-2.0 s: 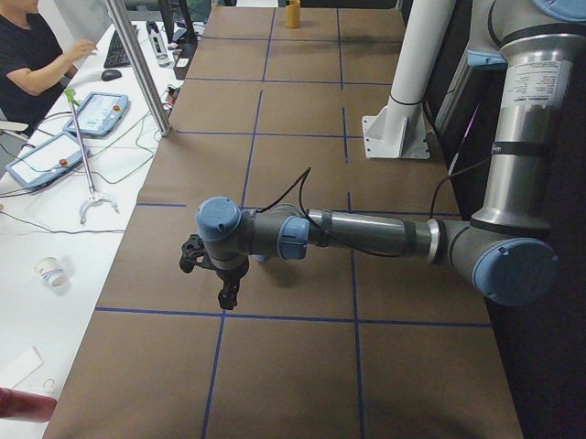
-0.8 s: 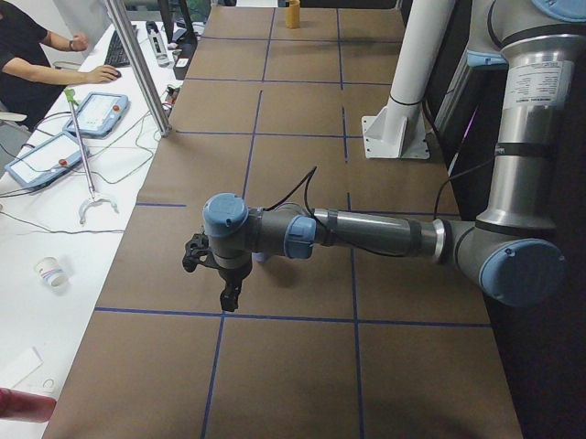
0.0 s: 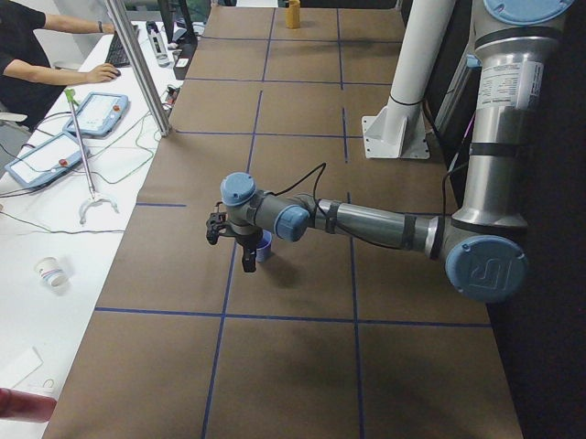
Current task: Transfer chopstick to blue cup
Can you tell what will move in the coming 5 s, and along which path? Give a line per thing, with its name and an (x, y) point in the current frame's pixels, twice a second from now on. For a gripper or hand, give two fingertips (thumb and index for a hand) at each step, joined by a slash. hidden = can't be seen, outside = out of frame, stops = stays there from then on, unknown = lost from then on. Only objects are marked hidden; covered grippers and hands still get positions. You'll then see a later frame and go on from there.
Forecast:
blue cup: (262, 248) (261, 247) (259, 218) (255, 170) (272, 142) (287, 123) stops
hand on the left: (114, 30)/(122, 28) (114, 35)/(122, 33) (114, 37)/(122, 35) (114, 38)/(122, 36) (113, 39)/(121, 38) (112, 40)/(120, 38) (111, 41)/(120, 39) (109, 46)/(118, 43) (107, 50)/(117, 46) stops
robot's left gripper: (253, 271)/(256, 245) (266, 261)/(268, 238) (268, 247)/(269, 238) (257, 179)/(257, 178) (284, 130)/(283, 129) (292, 125)/(291, 124) (293, 127)/(292, 123) (279, 128)/(277, 111) (266, 130)/(263, 112) stops
robot's right gripper: (290, 4)/outside (290, 5)/outside (290, 6)/(287, 1) (290, 6)/(287, 2) (290, 5)/(286, 1) (290, 5)/(286, 0) (290, 4)/outside outside outside outside outside

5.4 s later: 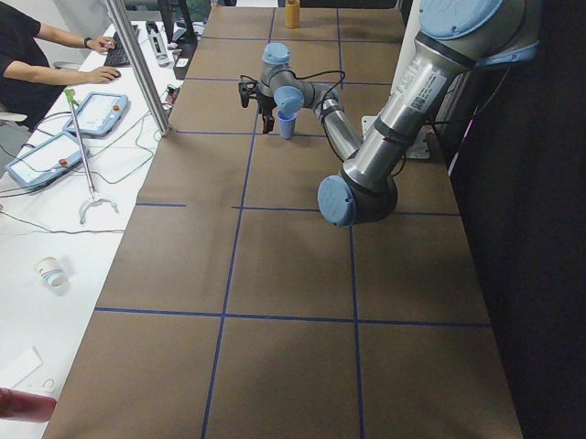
robot's right gripper: outside outside outside outside outside outside outside outside (258, 1)/(257, 1) (273, 43)/(273, 43) (282, 65)/(281, 64)

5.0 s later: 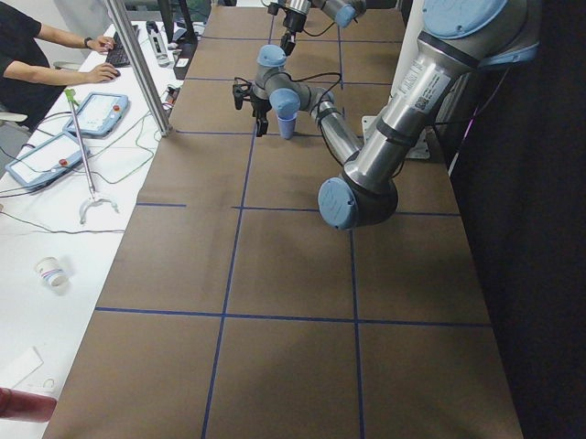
hand on the left: (106, 51)/(114, 48) (102, 52)/(110, 49) (93, 55)/(101, 52) (86, 60)/(93, 59) (80, 69)/(86, 71) stops
hand on the right: (109, 69)/(119, 70) (106, 68)/(116, 69) (100, 64)/(110, 63) (100, 64)/(109, 61) (105, 68)/(114, 64) (108, 69)/(118, 70) stops
robot's left gripper: (259, 136)/(256, 118) (259, 137)/(256, 119) (259, 139)/(256, 120) (259, 139)/(255, 121) (249, 164)/(249, 145) (230, 208)/(236, 186) (209, 268)/(222, 240) (216, 297)/(229, 266) (236, 313)/(245, 281) (245, 317)/(253, 285) (256, 318)/(263, 285)
robot's right gripper: (282, 65)/(281, 65) (282, 79)/(282, 78) (284, 90)/(283, 87) (286, 82)/(281, 75) (269, 47)/(268, 40) (257, 18)/(256, 10) (265, 5)/outside (275, 4)/outside (291, 5)/outside (303, 9)/(299, 1) (303, 10)/(299, 3)

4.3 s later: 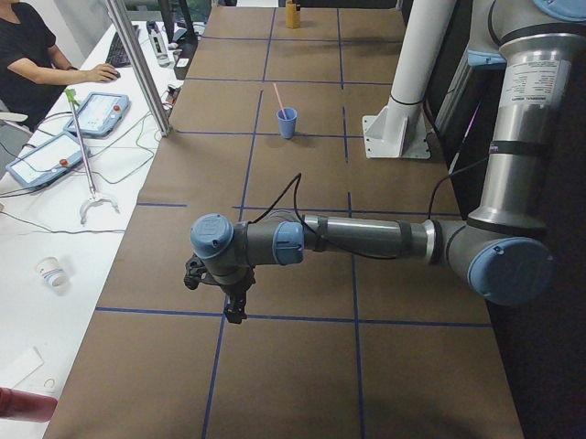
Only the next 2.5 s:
robot's left gripper: (244, 317)/(252, 284) (252, 319)/(259, 286) (267, 317)/(273, 284) (268, 318)/(272, 284) (265, 317)/(270, 284) (262, 314)/(268, 281)

